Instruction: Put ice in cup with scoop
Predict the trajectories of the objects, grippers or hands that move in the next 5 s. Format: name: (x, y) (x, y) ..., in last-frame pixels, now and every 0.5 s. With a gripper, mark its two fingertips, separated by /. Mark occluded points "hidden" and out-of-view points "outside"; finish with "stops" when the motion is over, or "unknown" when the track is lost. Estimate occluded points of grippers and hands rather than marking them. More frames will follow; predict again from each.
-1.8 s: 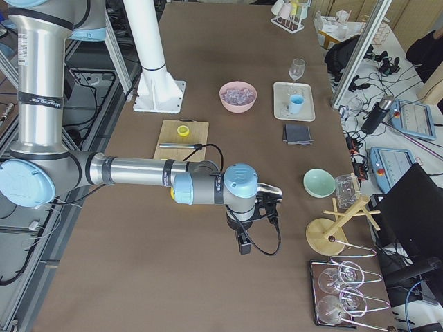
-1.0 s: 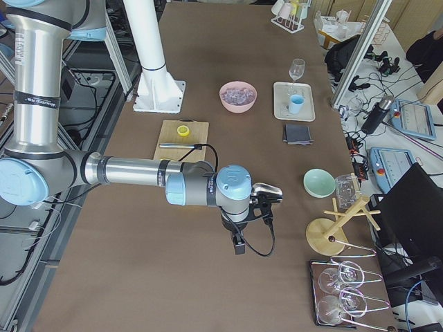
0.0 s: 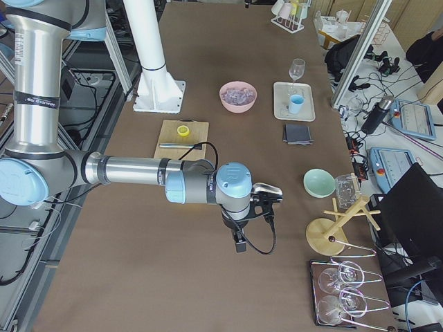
metal scoop: (262, 193) (262, 193) (262, 193) (262, 193) (262, 193) (262, 193) (262, 193) (262, 193) (262, 193) (262, 190) (262, 168)
robot's left gripper: (251, 5)/(247, 9) (253, 16)/(247, 19) (247, 42)/(236, 41) (243, 60)/(230, 57) (249, 64)/(235, 64) (243, 75)/(229, 76) (245, 84)/(231, 85) (246, 88)/(231, 89) (242, 92)/(227, 93) stops
robot's right gripper: (234, 221)/(239, 247) (236, 213)/(239, 238) (241, 187)/(241, 209) (240, 173)/(239, 193) (239, 177)/(239, 195) (238, 178)/(239, 196) (240, 180)/(241, 198) (241, 183)/(242, 201) (241, 187)/(242, 202) (241, 192)/(242, 196) (242, 178)/(243, 182)

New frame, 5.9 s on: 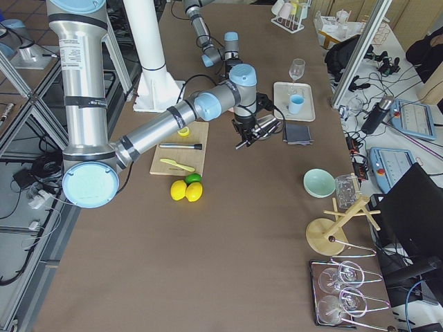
metal scoop: (262, 129) (258, 115) (253, 101) (249, 93) (247, 96) (245, 98) (242, 98) stops
robot's right gripper: (245, 142)/(249, 145) (242, 119)/(247, 120) (241, 110)/(246, 110) (248, 104)/(253, 103) (250, 100)/(254, 100) (247, 104)/(251, 104) (246, 103)/(250, 103) (244, 102)/(248, 103) (239, 103)/(243, 103) (239, 107)/(243, 108) (240, 113)/(244, 113)

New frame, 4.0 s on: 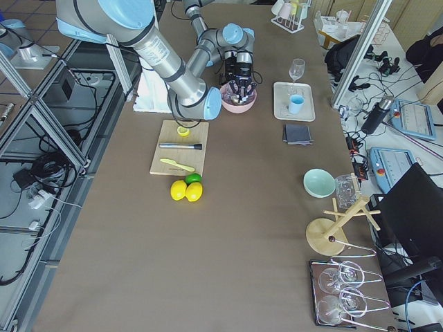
metal scoop: (237, 96) (239, 98) (239, 99) (239, 99) (239, 98) (237, 95) (235, 93) (239, 89) (244, 85) (249, 84) (258, 94)
robot's left gripper: (241, 93)/(226, 93) (241, 93)/(226, 93) (241, 93)/(226, 93) (241, 93)/(226, 93) (241, 93)/(226, 93) (240, 93)/(226, 93) (240, 93)/(226, 93) (241, 93)/(226, 93) (243, 88)/(229, 89) (243, 74)/(230, 76) (247, 61)/(235, 66)
robot's right gripper: (239, 103)/(243, 104) (239, 108)/(243, 108) (240, 113)/(244, 113) (240, 113)/(244, 112) (238, 112)/(242, 112) (234, 111)/(238, 111) (232, 109)/(236, 109) (237, 105)/(241, 105) (240, 100)/(244, 100) (242, 100)/(246, 101) (247, 106)/(251, 107)

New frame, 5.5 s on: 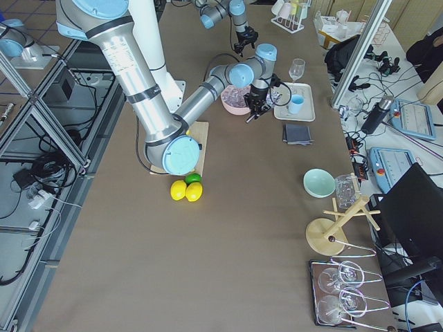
metal scoop: (267, 104) (275, 104) (283, 103) (290, 104) (294, 103) (295, 101) (294, 100) (293, 98) (292, 97) (291, 95) (292, 92)
robot's left gripper: (254, 49)/(243, 57) (258, 27)/(251, 35) (250, 8)/(247, 16) outside/(245, 3) outside stops
robot's right gripper: (252, 116)/(255, 118) (258, 113)/(262, 115) (269, 110)/(273, 112) (277, 111)/(280, 113) (281, 109)/(285, 111) (281, 106)/(285, 108) (279, 104)/(282, 106) (278, 102)/(281, 104) (277, 98)/(281, 100) stops

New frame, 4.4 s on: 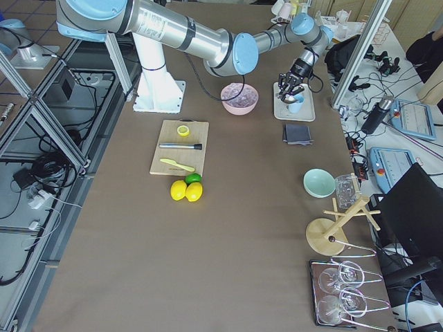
metal scoop: (291, 95) (292, 92) (291, 93) (284, 111) (276, 129) (270, 146) (263, 163) (258, 178) (252, 192) (249, 196) (246, 200)
robot's right gripper: (277, 99)/(281, 101) (278, 98)/(281, 100) (279, 92)/(283, 94) (271, 104)/(275, 107) (253, 132)/(256, 135) (245, 152)/(246, 156) (239, 166)/(239, 170) (233, 179)/(233, 183) (229, 190)/(229, 195) (223, 194)/(223, 199) (223, 197)/(223, 202)

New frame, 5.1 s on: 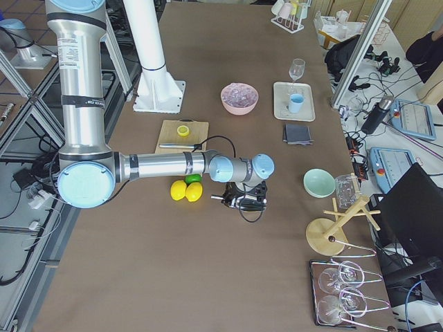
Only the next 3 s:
robot's right gripper: (223, 198)/(223, 202) (225, 195)/(224, 203) (235, 181)/(235, 200) (257, 182)/(257, 204) (243, 208)/(245, 235) (238, 229)/(239, 257) (238, 230)/(239, 257)

